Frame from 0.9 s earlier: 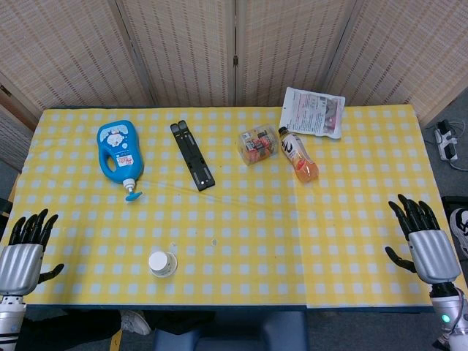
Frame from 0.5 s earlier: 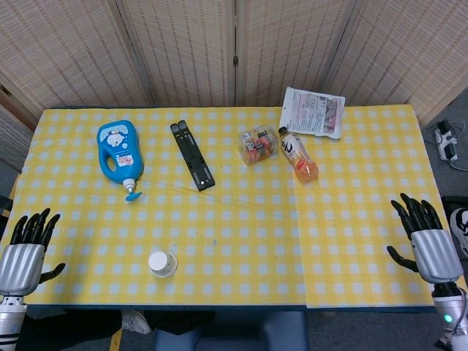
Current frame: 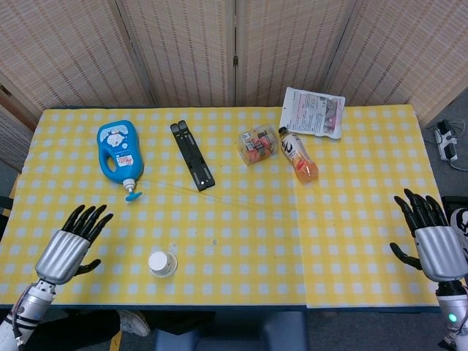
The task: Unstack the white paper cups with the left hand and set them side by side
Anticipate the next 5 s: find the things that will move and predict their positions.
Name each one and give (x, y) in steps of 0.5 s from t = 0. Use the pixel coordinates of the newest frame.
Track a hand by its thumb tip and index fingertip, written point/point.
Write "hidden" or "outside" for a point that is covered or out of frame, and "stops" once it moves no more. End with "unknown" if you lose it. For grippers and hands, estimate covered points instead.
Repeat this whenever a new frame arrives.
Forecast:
white paper cup: (162, 263) (162, 263) (162, 263) (162, 263) (162, 263) (163, 261) (164, 249) (163, 238) (153, 233) (136, 236) (135, 242)
white paper cup: (163, 265) (163, 265) (163, 265) (163, 265) (163, 265) (164, 263) (168, 254) (171, 247) stops
left robot hand: (100, 261)/(113, 214) (145, 270)/(173, 240) (152, 273)/(177, 249) (152, 272)/(174, 250) (152, 270)/(172, 251) (152, 267)/(171, 249) (153, 256)/(170, 238) (150, 244)/(167, 225) (140, 241)/(156, 221) (124, 244)/(139, 223) (124, 249)/(138, 229)

